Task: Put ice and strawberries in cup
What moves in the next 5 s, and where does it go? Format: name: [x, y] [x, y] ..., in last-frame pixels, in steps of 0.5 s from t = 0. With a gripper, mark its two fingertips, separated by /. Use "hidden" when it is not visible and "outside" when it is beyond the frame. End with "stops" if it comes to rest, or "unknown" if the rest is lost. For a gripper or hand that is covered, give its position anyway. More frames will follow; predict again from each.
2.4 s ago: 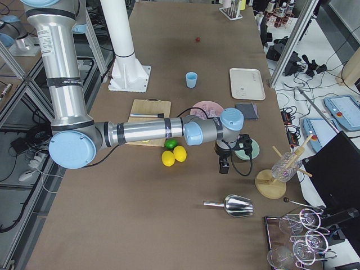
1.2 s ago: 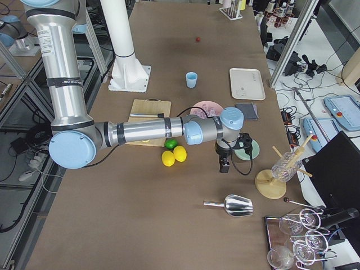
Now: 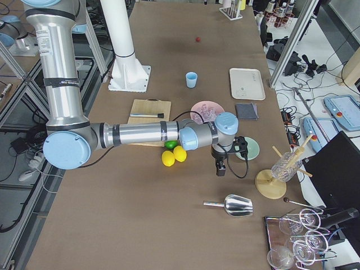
robot's right gripper: [216, 156]/[219, 173] [217, 147]/[220, 164] [221, 120]/[222, 135] [220, 108]/[220, 122] [216, 107]/[215, 119] [213, 109]/[213, 120] [213, 112]/[212, 123] [213, 113]/[211, 123] [213, 114]/[211, 123] [212, 114]/[210, 123] [212, 116]/[211, 120]

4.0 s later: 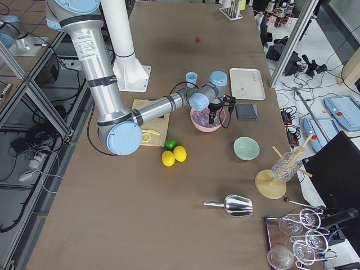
clear ice cube: [211, 123] [211, 122] [212, 120] [211, 114] [206, 97] [201, 80] [193, 74] [190, 75] [188, 75] hidden hidden
robot's right gripper: [213, 114]/[211, 123] [212, 114]/[210, 123] [212, 115]/[211, 119] [215, 112]/[214, 116] [213, 97]/[212, 101] [204, 77]/[203, 81] [194, 71]/[194, 74] [190, 72]/[189, 75] [191, 69]/[189, 77] [200, 70]/[198, 80] [212, 85]/[213, 94]

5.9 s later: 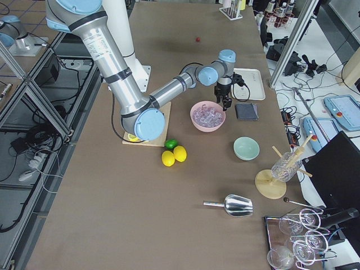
clear ice cube: [217, 114] [217, 114] [217, 114] [217, 114] [217, 113] [217, 111] [217, 108] [215, 101] [206, 82] [199, 75] [194, 75]
robot's right gripper: [218, 103]/[224, 110] [216, 108]/[222, 115] [215, 109]/[221, 117] [215, 111]/[220, 118] [215, 112]/[219, 118] [215, 113]/[218, 116] [216, 111]/[218, 113] [214, 95]/[216, 98] [202, 73]/[203, 76] [192, 71]/[191, 74] [190, 71]/[189, 74]

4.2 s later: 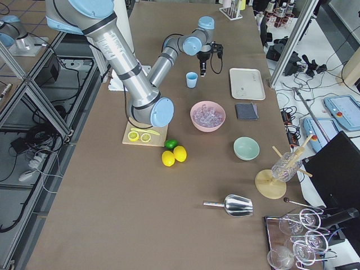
clear ice cube: [202, 75] [197, 75] [192, 75] hidden hidden hidden hidden hidden hidden hidden hidden
robot's right gripper: [197, 71]/[197, 73] [190, 72]/[190, 74] [190, 71]/[190, 74] [191, 69]/[190, 76] [199, 72]/[198, 79] [209, 89]/[207, 97] [210, 104]/[207, 112] [205, 110]/[203, 117] [203, 114]/[201, 120] [203, 116]/[202, 121] [204, 117]/[202, 122]

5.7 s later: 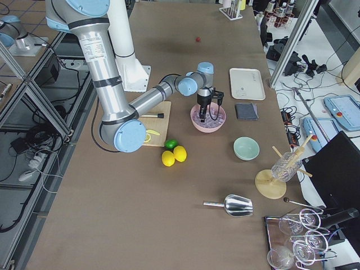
clear ice cube: [202, 121] [203, 119] [206, 107] [203, 89] [195, 72] hidden hidden hidden hidden hidden hidden
robot's left gripper: outside outside outside outside outside outside outside outside [200, 13]/[202, 17] [199, 29]/[201, 34] [199, 34]/[201, 39]
robot's right gripper: [203, 119]/[203, 122] [204, 118]/[204, 121] [207, 107]/[207, 110] [205, 81]/[204, 84] [194, 68]/[193, 71] [193, 72]/[192, 74] [193, 70]/[191, 76] [203, 69]/[201, 80] [210, 78]/[210, 89] [214, 84]/[215, 95] [216, 85]/[216, 97]

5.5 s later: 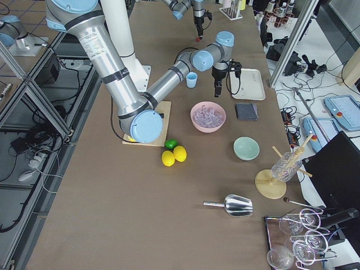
red strawberry: [198, 39] [198, 39] [198, 39] [197, 41] [195, 44] [192, 48] [188, 57] [183, 66] hidden hidden hidden
robot's left gripper: [198, 35]/[199, 38] [196, 35]/[197, 38] [195, 37]/[196, 39] [195, 37]/[196, 39] [196, 37]/[197, 38] [192, 45]/[194, 46] [180, 58]/[182, 60] [181, 66]/[183, 68] [185, 71]/[187, 73] [187, 72]/[189, 75] [195, 57]/[198, 62]
robot's right gripper: [216, 85]/[216, 97] [215, 85]/[216, 96] [215, 85]/[216, 96] [215, 85]/[216, 96] [216, 85]/[216, 97] [216, 89]/[217, 101] [219, 101]/[221, 113] [217, 114]/[220, 128] [215, 118]/[218, 132] [214, 120]/[216, 134] [212, 123]/[215, 137]

